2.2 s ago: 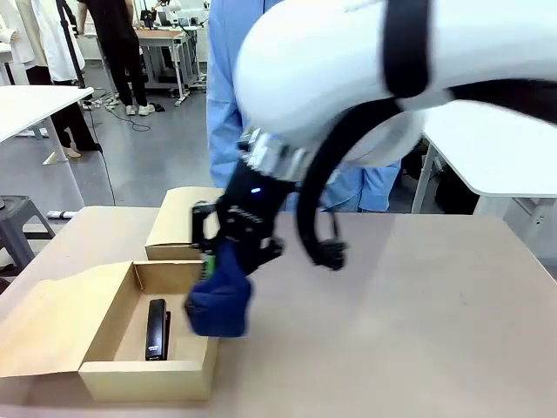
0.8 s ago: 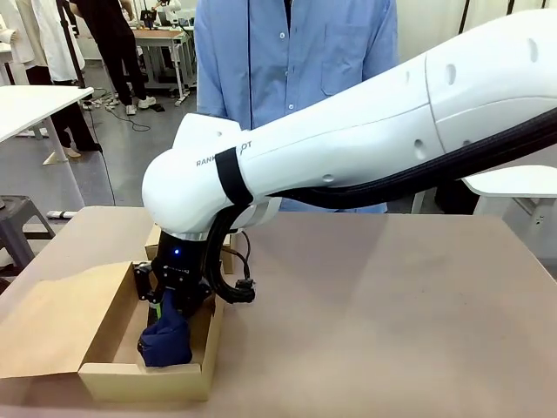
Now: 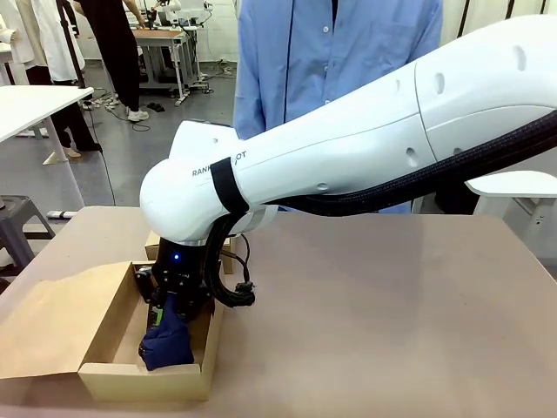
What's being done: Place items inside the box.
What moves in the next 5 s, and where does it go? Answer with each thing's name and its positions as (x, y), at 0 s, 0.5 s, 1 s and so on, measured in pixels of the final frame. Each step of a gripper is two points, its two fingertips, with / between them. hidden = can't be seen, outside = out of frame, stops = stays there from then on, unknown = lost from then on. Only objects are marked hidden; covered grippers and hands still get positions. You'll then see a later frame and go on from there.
blue fabric pencil case: (167, 335) (168, 322) (171, 317) stops
robot's left gripper: outside outside outside outside outside outside outside outside outside outside (102, 232)/(107, 224)
robot's right gripper: (175, 326)/(159, 322) (184, 324)/(150, 314) (190, 301)/(142, 283) (245, 279)/(194, 259) (248, 280)/(196, 260) (340, 193)/(311, 139) (504, 235)/(519, 177) (510, 265)/(538, 221) (508, 262)/(535, 216) stops

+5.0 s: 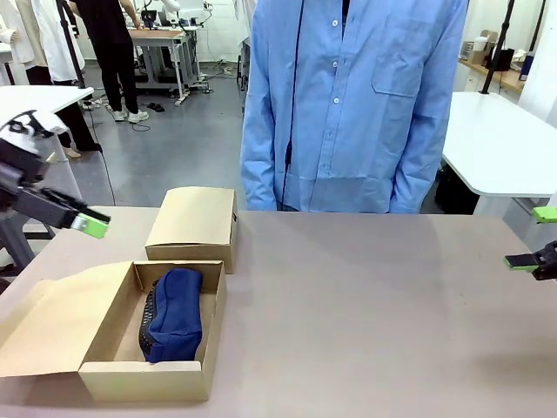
robot's left gripper: (102, 232)/(107, 224) (113, 225)/(113, 201) (98, 227)/(98, 199) (19, 276)/(39, 245) outside outside/(9, 272) outside outside outside/(3, 328) outside/(26, 334) (9, 359)/(54, 324)

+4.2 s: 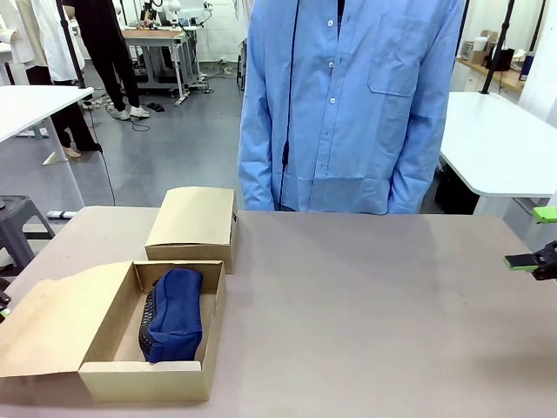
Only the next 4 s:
blue fabric pencil case: (171, 316) (177, 317) (183, 318) (187, 319) (187, 319) (187, 319) hidden hidden hidden
cardboard box with hinged lid: (124, 330) (125, 325) (126, 321) (131, 318) (149, 324) (168, 330) (172, 331) stops
robot's left gripper: outside/(11, 331) outside/(37, 331) (25, 348)/(67, 312) (20, 317)/(64, 275) (31, 328)/(76, 279) (110, 302)/(141, 259) (149, 322)/(178, 284) (179, 319)/(199, 283) (117, 288)/(149, 261)

